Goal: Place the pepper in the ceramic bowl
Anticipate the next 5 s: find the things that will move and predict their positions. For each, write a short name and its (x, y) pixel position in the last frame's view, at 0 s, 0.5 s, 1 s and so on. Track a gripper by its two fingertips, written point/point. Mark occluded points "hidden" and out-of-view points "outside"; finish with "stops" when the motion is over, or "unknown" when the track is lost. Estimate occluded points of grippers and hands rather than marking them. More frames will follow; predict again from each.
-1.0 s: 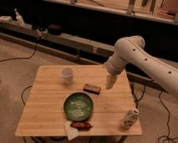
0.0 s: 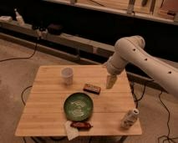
green ceramic bowl: (78, 107) (78, 107) (78, 107) (78, 107) (78, 107) (78, 107) (78, 107) (78, 107) (76, 106) (72, 105) (72, 106)
robot's right gripper: (106, 71)/(110, 90) (106, 71)/(110, 90) (106, 71)/(110, 90) (105, 73)/(108, 92) (101, 86)/(101, 107) (100, 98)/(100, 119) (98, 105)/(98, 126) (95, 112)/(97, 132) (93, 113)/(95, 133) stops

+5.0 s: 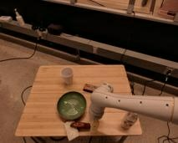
dark red pepper: (81, 126) (81, 126) (81, 126) (81, 128) (88, 122) (93, 116) (88, 105) (84, 95) (76, 96) (73, 102) (69, 101)
robot's right gripper: (92, 113)/(95, 133) (89, 115)/(93, 136) (86, 118)/(90, 138) (87, 124)/(89, 133) (92, 125)/(92, 126) (102, 119)/(102, 121) (99, 111)/(99, 112) (92, 98)/(92, 99) (83, 97)/(83, 98) (80, 103)/(80, 105) (74, 98)/(77, 108)

